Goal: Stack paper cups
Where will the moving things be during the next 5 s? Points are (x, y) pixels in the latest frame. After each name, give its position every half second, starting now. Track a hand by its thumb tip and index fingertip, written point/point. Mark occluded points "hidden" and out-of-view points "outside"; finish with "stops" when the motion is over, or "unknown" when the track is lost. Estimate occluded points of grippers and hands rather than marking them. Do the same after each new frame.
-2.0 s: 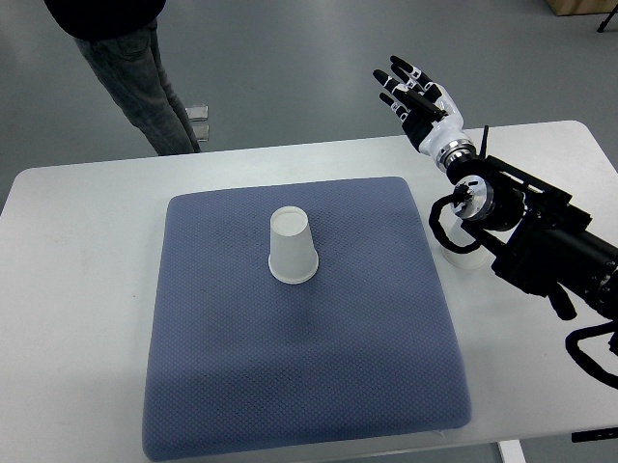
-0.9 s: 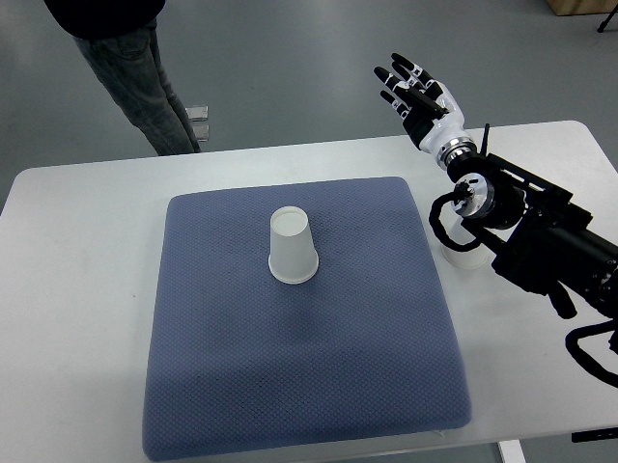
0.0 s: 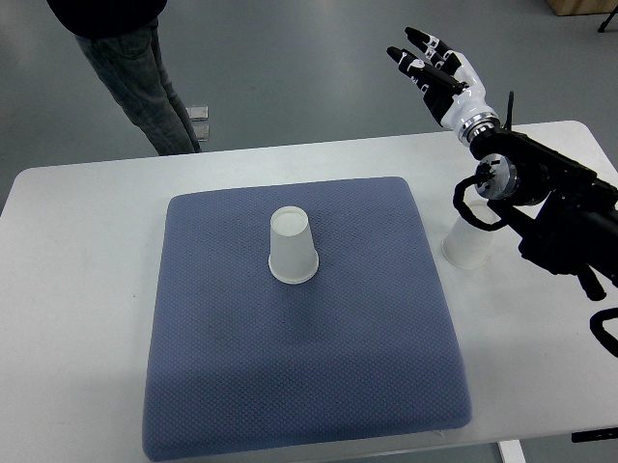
white paper cup: (470, 235) (470, 235) (470, 235) (470, 235) (470, 235) (470, 235) (470, 236) (471, 236) (473, 236) (462, 214) (439, 175)
five-fingered robot hand: (401, 66)/(407, 30) (428, 75)/(430, 33) (447, 190)/(418, 159) (484, 224)/(447, 202) (491, 235)/(455, 215) (486, 242)/(452, 223) (481, 247)/(451, 229) (477, 247)/(452, 232) (476, 246)/(454, 234) (466, 224)/(443, 212) (445, 183)/(421, 171)

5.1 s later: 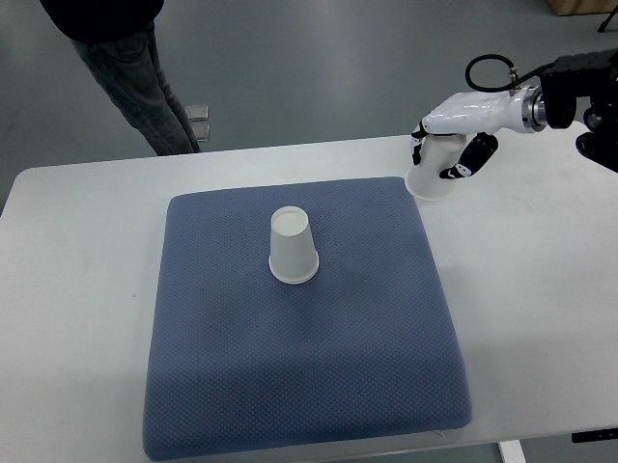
white paper cup: (435, 167) (367, 170) (317, 182) (295, 195) (290, 202) (289, 202) (292, 216) (293, 242) stops
five-fingered robot hand: (441, 175)/(416, 163) (375, 176)/(346, 168) (326, 188)/(294, 183) (304, 202)/(271, 196) (298, 209)/(267, 203) (297, 209)/(265, 203) (306, 215)/(267, 203) (304, 208)/(264, 193) (294, 176)/(252, 153) outside outside

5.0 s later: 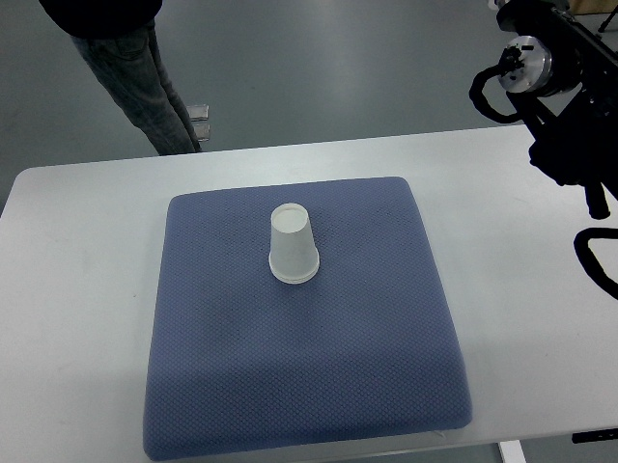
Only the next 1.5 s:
five-fingered robot hand: outside outside (424, 46)/(424, 14) (412, 67)/(412, 36)

